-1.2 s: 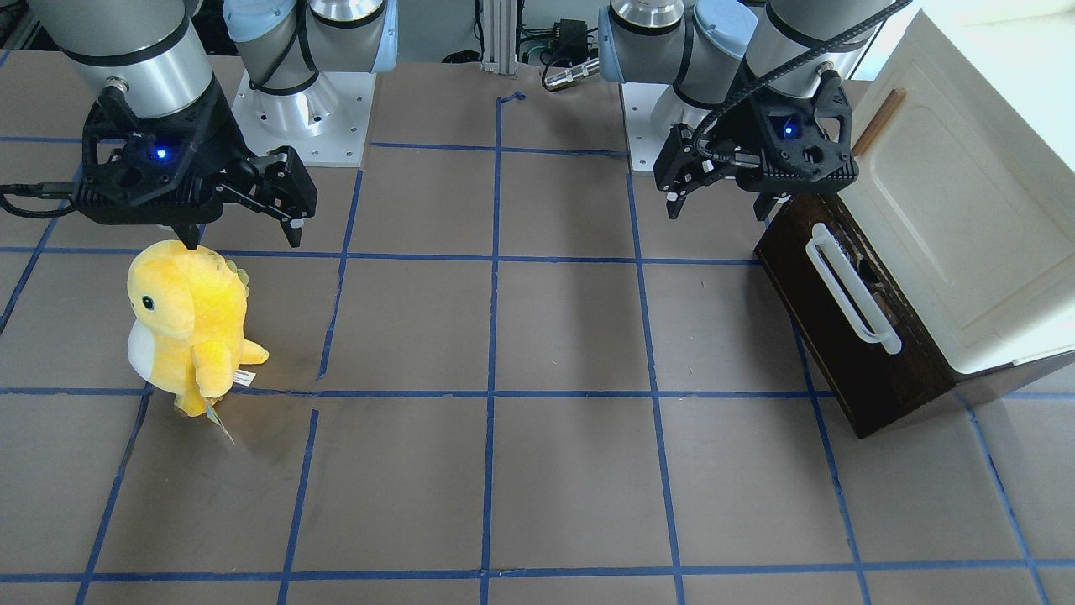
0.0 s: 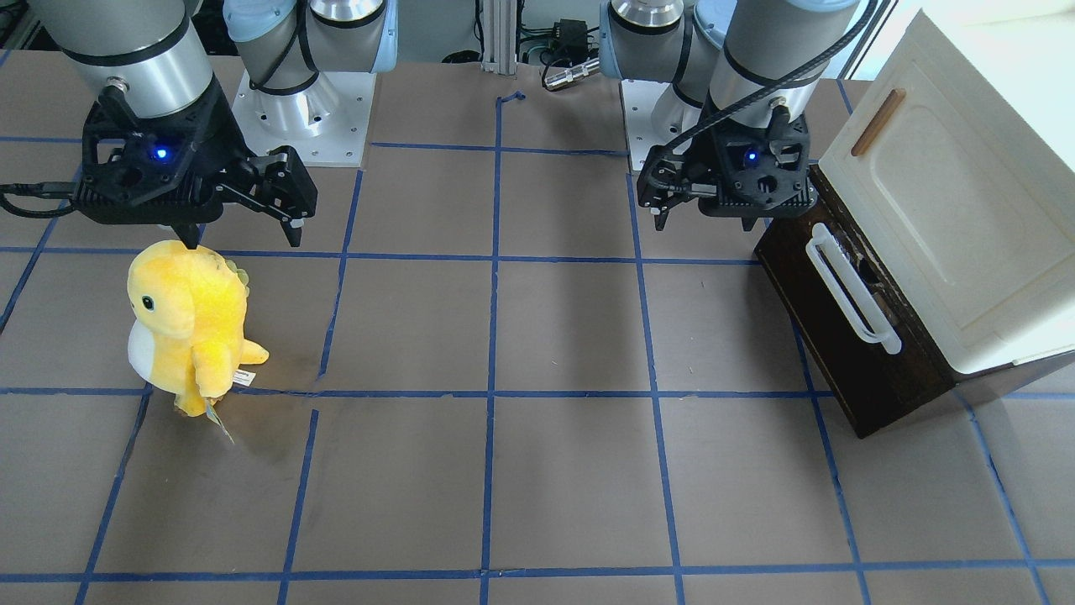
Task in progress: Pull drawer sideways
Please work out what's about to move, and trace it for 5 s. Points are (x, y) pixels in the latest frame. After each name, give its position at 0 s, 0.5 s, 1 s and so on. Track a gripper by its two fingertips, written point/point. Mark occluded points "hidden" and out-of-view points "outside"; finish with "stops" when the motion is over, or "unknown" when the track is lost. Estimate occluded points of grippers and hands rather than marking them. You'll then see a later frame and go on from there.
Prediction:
right gripper: (658, 230)/(747, 230) (738, 243)/(767, 228) (799, 261)/(787, 238) (826, 282)/(814, 268) (859, 288)/(849, 277) (862, 290)/(853, 280) (858, 290)/(851, 281) (854, 291)/(849, 282) (849, 294)/(844, 285) (842, 298)/(837, 290) (834, 301)/(829, 293)

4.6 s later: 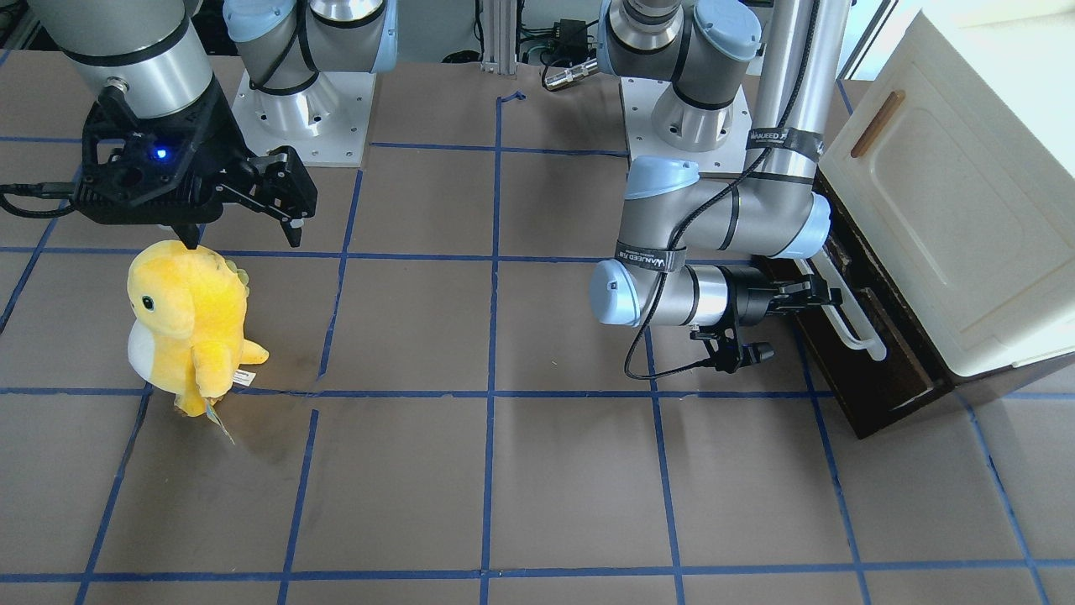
dark brown drawer with white handle: (897, 291) (891, 292) (881, 293) (869, 295) (859, 296) (853, 298) (847, 299) (841, 300) stops
right gripper: (840, 299)/(835, 291) (833, 302)/(828, 293) (821, 303)/(816, 295) (807, 305)/(802, 297) (795, 306)/(790, 297) (790, 306)/(785, 297) (788, 305)/(781, 294) (786, 304)/(778, 292) (763, 288)/(771, 276) (719, 255)/(760, 247) (676, 222)/(749, 218)

